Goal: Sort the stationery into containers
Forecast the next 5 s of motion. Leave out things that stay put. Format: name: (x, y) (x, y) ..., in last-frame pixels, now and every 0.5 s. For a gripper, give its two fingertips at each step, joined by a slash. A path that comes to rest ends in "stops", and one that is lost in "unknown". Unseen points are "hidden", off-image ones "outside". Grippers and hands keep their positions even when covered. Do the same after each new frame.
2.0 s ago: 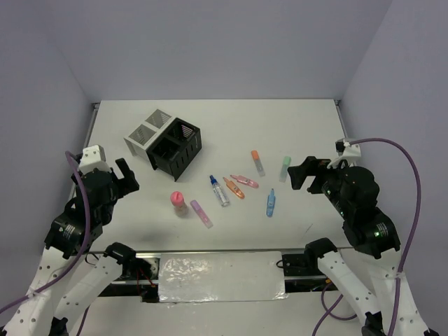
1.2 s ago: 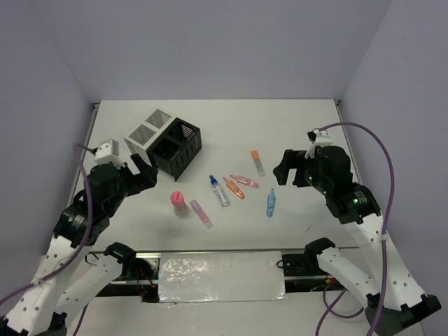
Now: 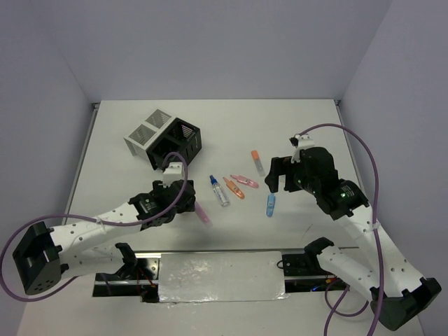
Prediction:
clear bottle with blue cap: (220, 191) (220, 191) (220, 191) (220, 191) (220, 191) (220, 191) (220, 191) (220, 191) (218, 190) (207, 181) (208, 187)
robot's left gripper: (169, 199)/(190, 199) (175, 193)/(187, 193) (173, 183)/(186, 183) (139, 103)/(152, 97) (144, 101)/(155, 97) (141, 106)/(163, 98) (132, 106)/(155, 97) (128, 170)/(152, 166) (133, 171)/(156, 167) (177, 161)/(188, 164) (199, 167)/(208, 174)
robot's right gripper: (266, 179)/(289, 175) (265, 181)/(288, 176) (266, 180)/(289, 175) (265, 178)/(288, 173) (260, 181)/(282, 174) (258, 182)/(280, 175) (247, 184)/(267, 177) (215, 197)/(229, 190) (217, 195)/(222, 193) (207, 190)/(213, 184) (208, 200)/(212, 192)

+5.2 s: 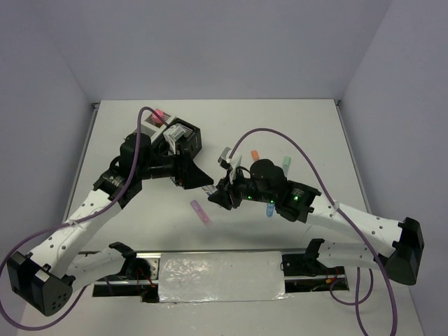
clear bottle with blue cap: (209, 189) (211, 186) (184, 161) (152, 131) (141, 128) (140, 133) (139, 138) stops
purple highlighter: (202, 213) (202, 213) (202, 213) (202, 213) (202, 213) (202, 213) (202, 213) hidden hidden (194, 199) (198, 188)
robot's left gripper: (204, 174)/(213, 180) (209, 176)/(211, 178) (200, 156)/(204, 157) (131, 109)/(137, 106) (127, 118)/(133, 115) (127, 122)/(145, 114) (112, 133)/(136, 123) (121, 165)/(144, 158) (136, 168)/(157, 164) (184, 174)/(199, 175) (197, 176)/(201, 176)
robot's right gripper: (208, 197)/(213, 190) (210, 195)/(215, 187) (211, 189)/(228, 170) (237, 177)/(260, 166) (240, 181)/(263, 169) (232, 189)/(254, 177) (199, 220)/(218, 205) (193, 226)/(209, 212) (200, 223)/(203, 220) (194, 203)/(198, 199) (199, 197)/(203, 192)

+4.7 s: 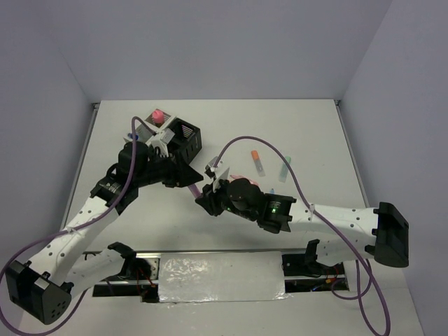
purple highlighter: (197, 194) (199, 182) (191, 158) (183, 145) (179, 139) (179, 139) (179, 139) (179, 139) hidden hidden (179, 139)
orange-capped highlighter: (258, 163) (258, 163) (258, 163) (258, 163) (258, 163) (258, 163) hidden hidden (236, 146) (230, 157) (208, 134)
robot's left gripper: (192, 176)/(202, 176) (198, 172)/(202, 172) (176, 114)/(182, 112) (169, 110)/(180, 109) (157, 112)/(181, 107) (147, 151)/(171, 151) (150, 164)/(173, 165) (166, 160)/(187, 159) (209, 144)/(223, 141) (223, 148)/(228, 148) (210, 124)/(214, 123)
robot's right gripper: (197, 199)/(201, 194) (197, 197)/(211, 185) (226, 184)/(246, 174) (234, 193)/(253, 183) (248, 189)/(270, 185) (255, 168)/(269, 167) (255, 168)/(264, 167) (258, 166)/(263, 166) (232, 164)/(237, 161) (227, 168)/(232, 165) (246, 159)/(269, 153)

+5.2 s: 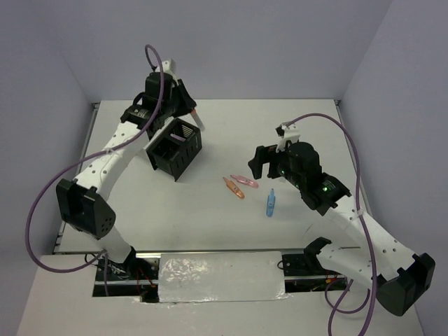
orange-capped highlighter: (197, 118) (181, 122) (179, 135) (179, 135) (179, 135) hidden hidden hidden hidden (179, 135) (179, 136)
green highlighter: hidden hidden (285, 169) (285, 169) (273, 166) (245, 162) (232, 165) (226, 158) (214, 143) (183, 122) (181, 129)
robot's left gripper: (190, 105)/(195, 104) (171, 109)/(178, 107) (166, 119)/(187, 113) (147, 125)/(171, 122) (162, 144)/(184, 142) (213, 149)/(230, 151) (226, 150)/(231, 151) (227, 147)/(230, 148) (202, 114)/(206, 113) (177, 109)/(181, 108) (165, 121)/(187, 117)
robot's right gripper: (250, 162)/(273, 156) (255, 166)/(278, 161) (272, 158)/(294, 162) (278, 167)/(291, 170) (282, 170)/(283, 171) (236, 163)/(240, 160) (230, 171)/(234, 166) (229, 168)/(234, 162) (241, 162)/(260, 150) (251, 164)/(271, 154) (248, 167)/(269, 158)

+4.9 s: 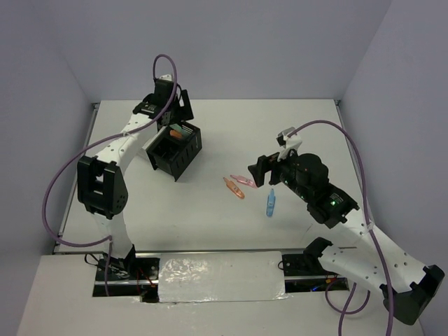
blue correction tape pen: (270, 203) (270, 203) (270, 203) (271, 204) (262, 202) (239, 195) (232, 196) (231, 194) (229, 192) (225, 183) (223, 174)
robot's left gripper: (167, 120)/(189, 115) (144, 112)/(169, 106) (146, 170)/(170, 168) (147, 166)/(170, 164) (173, 179)/(191, 177) (221, 184)/(233, 187) (227, 179)/(232, 180) (230, 178)/(232, 178) (229, 176)/(230, 176) (221, 162)/(223, 162) (219, 157)/(221, 157)
robot's right gripper: (249, 166)/(270, 156) (256, 177)/(277, 177) (268, 205)/(281, 207) (264, 204)/(277, 206) (259, 205)/(265, 205) (235, 197)/(240, 194) (229, 201)/(234, 198) (229, 197)/(234, 194) (227, 196)/(232, 193) (218, 193)/(231, 186) (221, 189)/(237, 184)

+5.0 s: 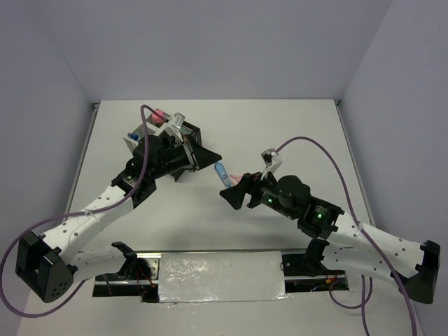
blue correction tape pen: (223, 174) (223, 179) (223, 181) (223, 178) (218, 165) (215, 167) (212, 170) (210, 170) stops
robot's left gripper: (219, 156)/(220, 156) (221, 160)/(222, 160) (221, 164)/(222, 164) (214, 163)/(226, 162) (219, 181)/(229, 174) (218, 174)/(225, 169) (209, 162)/(214, 157) (204, 160)/(208, 159) (206, 159)/(207, 159) (205, 159)/(205, 158) (204, 157)/(204, 156)
robot's right gripper: (221, 191)/(238, 185) (213, 185)/(220, 185) (214, 183)/(217, 183) (215, 181)/(216, 181) (211, 173)/(213, 173) (208, 177)/(210, 177) (209, 186)/(210, 186) (209, 189)/(211, 188) (209, 190)/(211, 190) (211, 188)/(212, 187) (210, 186)/(211, 185)

